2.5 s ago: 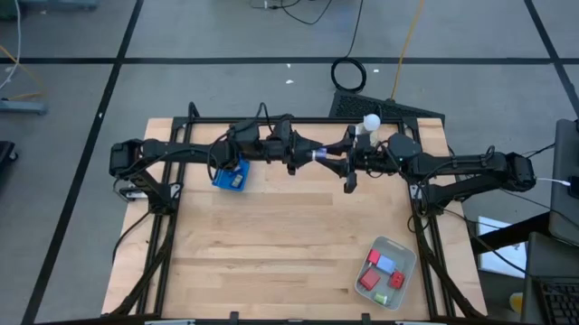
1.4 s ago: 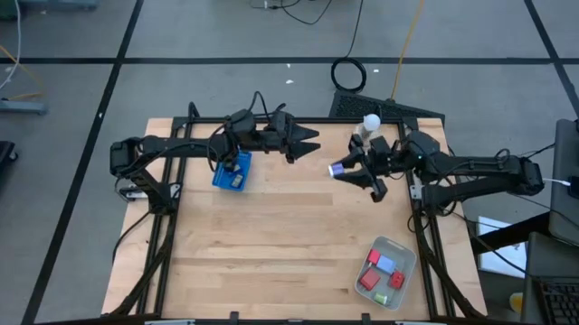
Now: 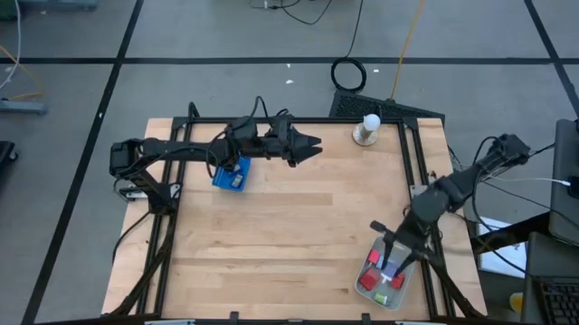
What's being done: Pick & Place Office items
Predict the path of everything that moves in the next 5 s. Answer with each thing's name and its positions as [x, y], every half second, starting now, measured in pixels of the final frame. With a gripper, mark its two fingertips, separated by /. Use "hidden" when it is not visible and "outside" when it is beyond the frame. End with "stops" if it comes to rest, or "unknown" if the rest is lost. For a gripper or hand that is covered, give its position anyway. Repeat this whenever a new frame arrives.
robot's left gripper: [322, 150]/[321, 141] [322, 147]/[322, 140] [322, 142]/[321, 135] [321, 141]/[321, 134] [322, 142]/[321, 134] [322, 141]/[322, 138] [322, 145]/[321, 145] [302, 130]/[300, 137] [274, 122]/[273, 129] [245, 129]/[247, 136] [224, 153]/[224, 160]
robot's right gripper: [394, 276]/[384, 270] [399, 288]/[390, 283] [392, 275]/[385, 269] [390, 274]/[383, 268] [390, 277]/[380, 268] [388, 283]/[376, 271] [375, 259]/[366, 242] [358, 222]/[353, 206] [349, 187]/[346, 172] [350, 148]/[352, 136] [366, 142]/[368, 133]

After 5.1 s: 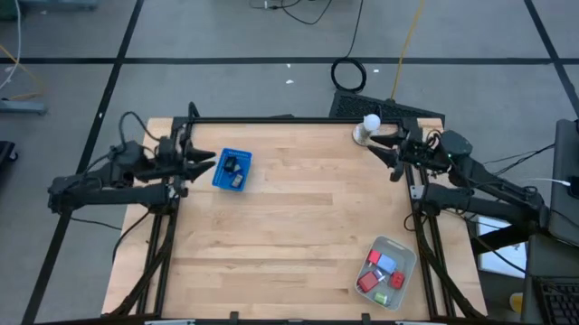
robot's left gripper: [220, 155]/[219, 163] [218, 172]/[216, 180] [222, 182]/[220, 191] [229, 189]/[227, 197] stops
robot's right gripper: [368, 144]/[370, 136] [377, 157]/[379, 150] [371, 166]/[372, 159] [369, 168]/[369, 162] [365, 170]/[366, 167] stops

